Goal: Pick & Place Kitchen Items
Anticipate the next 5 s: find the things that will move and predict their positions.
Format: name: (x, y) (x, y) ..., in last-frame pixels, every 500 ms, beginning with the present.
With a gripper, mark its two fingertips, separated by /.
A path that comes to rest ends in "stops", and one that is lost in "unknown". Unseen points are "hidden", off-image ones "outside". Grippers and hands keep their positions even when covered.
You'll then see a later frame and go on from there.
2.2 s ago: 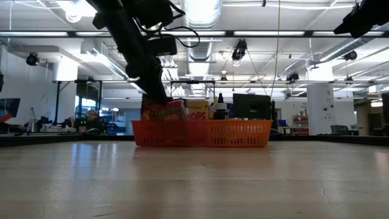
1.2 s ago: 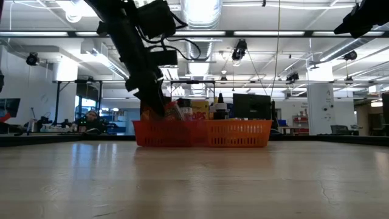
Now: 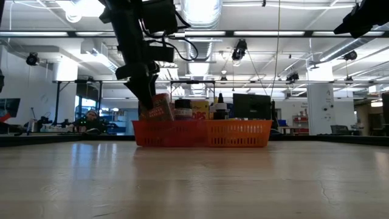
small red food box: (157, 109) (155, 116) (157, 118) (159, 120) (159, 120) (159, 120) (164, 120) (168, 120) stops
robot's left gripper: (154, 105)/(151, 109) (150, 113)/(144, 117) (154, 108)/(147, 113) (143, 82)/(140, 82) (114, 116)/(108, 121) (123, 127)/(123, 127) (134, 129)/(133, 129) (145, 66)/(145, 66) (135, 41)/(135, 41) (120, 35)/(119, 34) (95, 42)/(94, 41)

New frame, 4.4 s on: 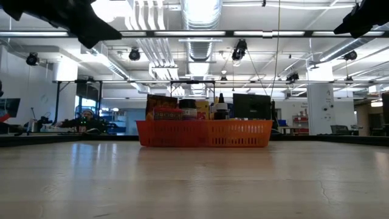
robot's left gripper: (124, 39)/(124, 38) (97, 42)/(96, 41) (89, 57)/(88, 56) (94, 64)/(92, 63) (96, 60)/(95, 59) stops
robot's right gripper: (335, 34)/(335, 34) (335, 34)/(335, 34) (335, 33)/(335, 34) (335, 34)/(335, 34) (335, 34)/(335, 34) (335, 33)/(335, 33) (335, 34)/(335, 34) (320, 12)/(320, 12) (304, 25)/(304, 25) (307, 44)/(307, 44) (310, 58)/(310, 58)

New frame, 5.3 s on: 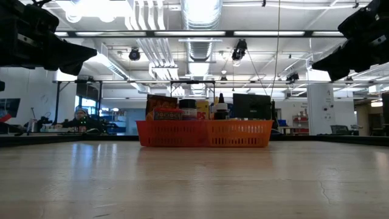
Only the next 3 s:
robot's right gripper: (313, 67)/(313, 67) (316, 75)/(316, 75) stops

